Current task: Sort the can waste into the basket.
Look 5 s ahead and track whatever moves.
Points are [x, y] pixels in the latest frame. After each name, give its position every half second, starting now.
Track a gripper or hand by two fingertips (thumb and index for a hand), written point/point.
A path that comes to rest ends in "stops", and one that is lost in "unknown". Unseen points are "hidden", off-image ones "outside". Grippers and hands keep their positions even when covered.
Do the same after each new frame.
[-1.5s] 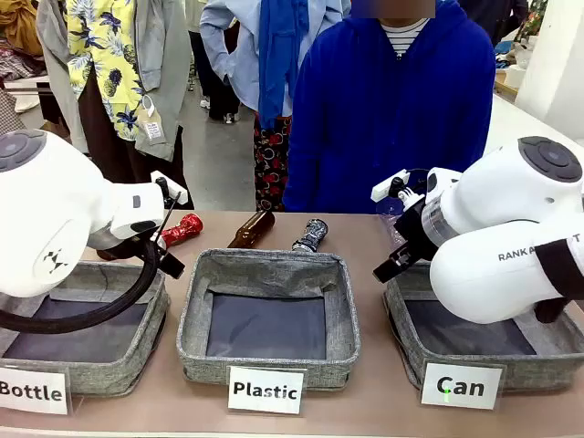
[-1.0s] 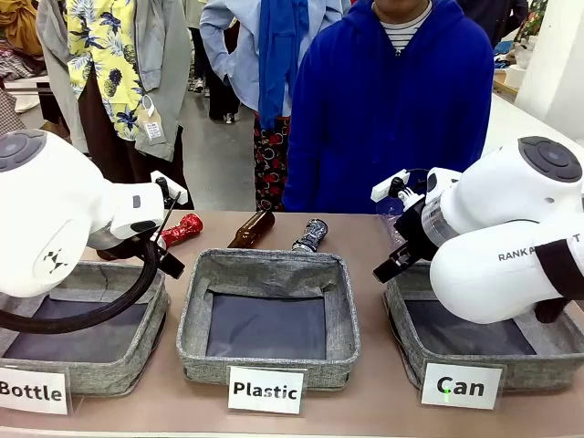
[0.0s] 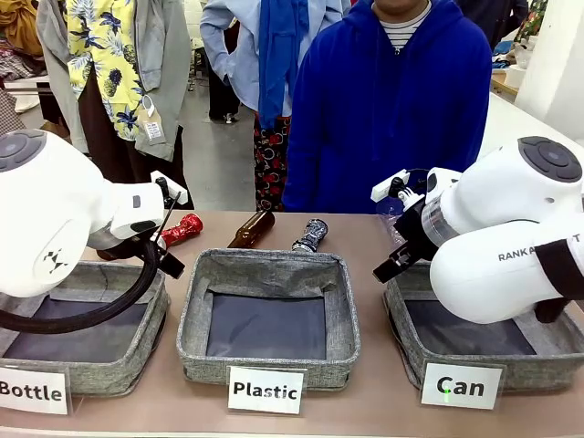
brown glass bottle: [250, 233] [250, 233] [250, 233] [250, 233] [250, 233] [250, 233] [248, 235] [204, 258] [160, 282] [117, 305] [82, 324]
hand on the left: outside outside outside [322, 209]/[315, 214] [331, 163]/[331, 173] [276, 225]/[245, 228] [267, 238]/[237, 235] [226, 256]/[191, 255] [185, 273]/[145, 275] [151, 287]/[110, 291] [151, 286]/[119, 295]
robot's left gripper: [179, 274]/[146, 252] [190, 258]/[156, 240] [145, 195]/[119, 192] outside/[13, 213] outside outside outside outside outside outside outside
robot's right gripper: [409, 252]/[378, 275] [410, 242]/[376, 260] [438, 218]/[403, 210] [557, 189]/[561, 145] outside outside [502, 208]/[478, 172] [403, 222]/[363, 207] [512, 218]/[482, 195] outside outside

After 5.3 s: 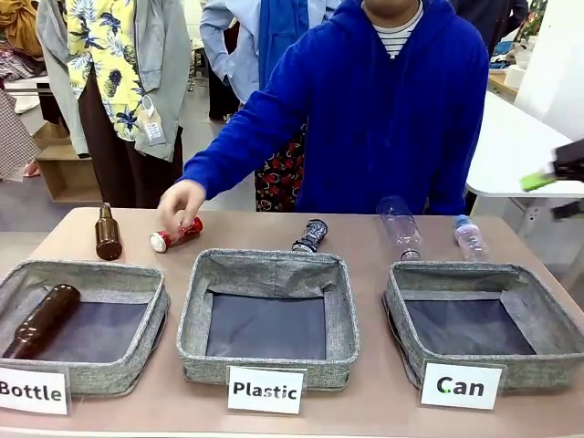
brown glass bottle: [42, 324] [30, 322] stops
large clear plastic bottle: [400, 228] [400, 228] [400, 228] [400, 228] [400, 228] [400, 228] [400, 228] [401, 228] [401, 228] [391, 201] [370, 184]
hand on the left: [184, 225]/[172, 235] [285, 181]/[285, 189] [306, 212]/[297, 218] outside outside outside outside outside [421, 207]/[417, 227] [407, 180]/[390, 212] [387, 168]/[357, 193]
robot's right gripper: [548, 218]/[519, 187] [424, 210]/[383, 194] [380, 204]/[338, 191] [384, 212]/[342, 204] [366, 220]/[326, 215] [351, 225]/[313, 212] [351, 210]/[310, 198] [484, 167]/[433, 149] outside outside outside

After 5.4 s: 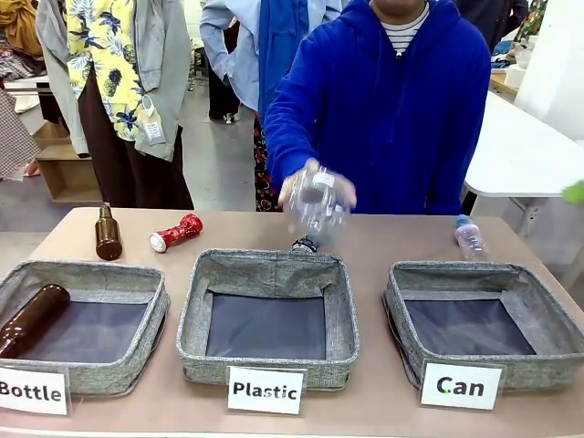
large clear plastic bottle: [318, 203] [310, 273] [305, 315] stops
small plastic bottle with blue cap: [471, 240] [471, 240] [471, 240] [471, 240] [471, 240] [471, 240] [471, 240] [471, 240] [471, 240] [470, 240] [433, 220]
hand on the left: [352, 203]/[312, 166] [348, 251]/[313, 241] [352, 236]/[331, 244] [350, 168]/[346, 178] [332, 166]/[330, 174] outside outside outside outside outside [341, 179]/[342, 190]
hand on the right: outside outside outside outside outside outside outside [411, 203]/[415, 210] [434, 191]/[444, 196] [448, 224]/[471, 224] [417, 218]/[442, 228]
robot's right gripper: [582, 194]/[555, 194] [560, 182]/[533, 171] outside [530, 192]/[498, 179] [413, 199]/[369, 189] [371, 217]/[326, 209] [365, 216]/[321, 208] [363, 222]/[320, 215] [336, 236]/[287, 238] [420, 258]/[344, 275] outside/[528, 254]

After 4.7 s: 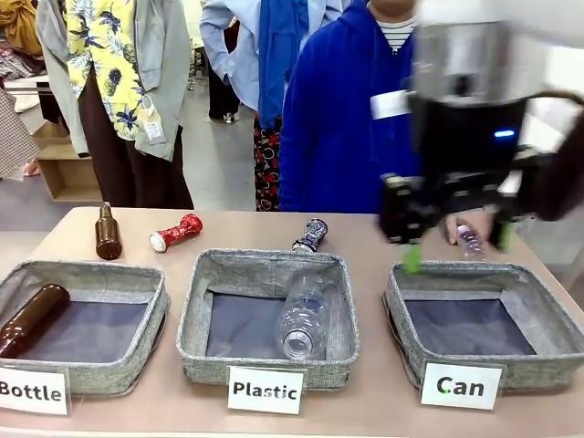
small plastic bottle with blue cap: [470, 240] [409, 206] [343, 179] [298, 185] [250, 233] [231, 305] [230, 325] stops
hand on the left: outside [341, 179]/[342, 190] [354, 164]/[348, 197] [315, 173]/[300, 209] [274, 228]/[236, 250] [258, 286]/[197, 288] [269, 234]/[233, 241] [309, 142]/[308, 154] outside outside outside
hand on the right: [452, 242]/[480, 240] [393, 203]/[416, 220] [353, 173]/[349, 194] [371, 191]/[379, 214] [393, 209]/[404, 225] [407, 214]/[416, 220] outside outside outside outside outside
robot's right gripper: [491, 252]/[408, 267] outside outside outside outside [580, 212]/[573, 163] [463, 229]/[438, 197] [491, 216]/[471, 181] [415, 235]/[379, 217] [371, 235]/[331, 227] [370, 235]/[330, 227]

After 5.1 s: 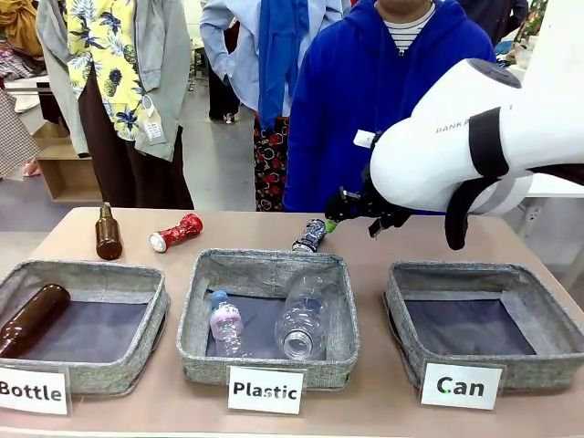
brown glass bottle: [108, 234] [108, 234] [108, 234] [108, 234] [118, 232] [111, 227] [88, 218] [102, 270] [111, 314] [105, 322] [95, 324]
crushed black can: [310, 237] [310, 237] [310, 237] [310, 237] [310, 237] [310, 237] [312, 236] [320, 232] [333, 224] [374, 210] [444, 225]
hand on the left: outside [203, 208]/[192, 203] [168, 206]/[138, 203] [139, 226]/[98, 216] [136, 232]/[105, 226] [133, 221]/[109, 210] [114, 216]/[86, 200] [128, 253]/[98, 248] [138, 278]/[109, 284] [143, 249]/[122, 262] [198, 190]/[189, 201]
robot's right gripper: [369, 232]/[329, 226] [345, 213]/[305, 212] [324, 218]/[287, 213] [324, 219]/[288, 211] [327, 232]/[293, 224] [327, 237]/[294, 229] [318, 239]/[307, 237] [323, 236]/[307, 231] [343, 226]/[327, 221] [376, 206]/[358, 200] [450, 235]/[435, 235]

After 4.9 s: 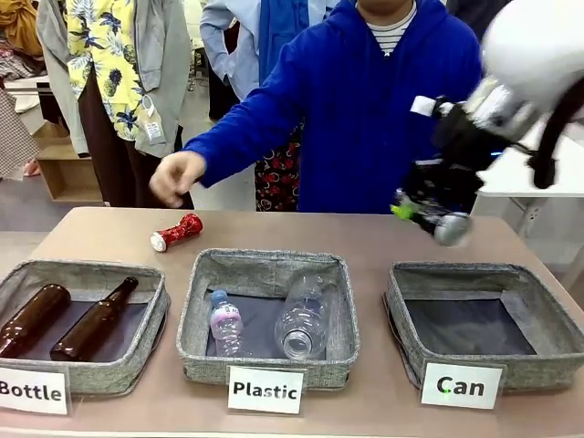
crushed black can: [433, 217] [490, 255] [513, 286] [485, 307] [457, 328] [452, 332] stops
hand on the left: [181, 192]/[171, 203] [267, 185]/[262, 195] [319, 182]/[317, 190] outside outside outside outside outside outside outside outside
robot's left gripper: outside outside outside outside outside outside outside outside [2, 307]/outside [141, 234]/[117, 221] [157, 215]/[132, 203]
robot's right gripper: [429, 224]/[411, 221] [496, 272]/[494, 283] [492, 274]/[493, 290] [490, 266]/[492, 294] [464, 254]/[447, 254] [457, 225]/[441, 186] [453, 230]/[434, 192] stops

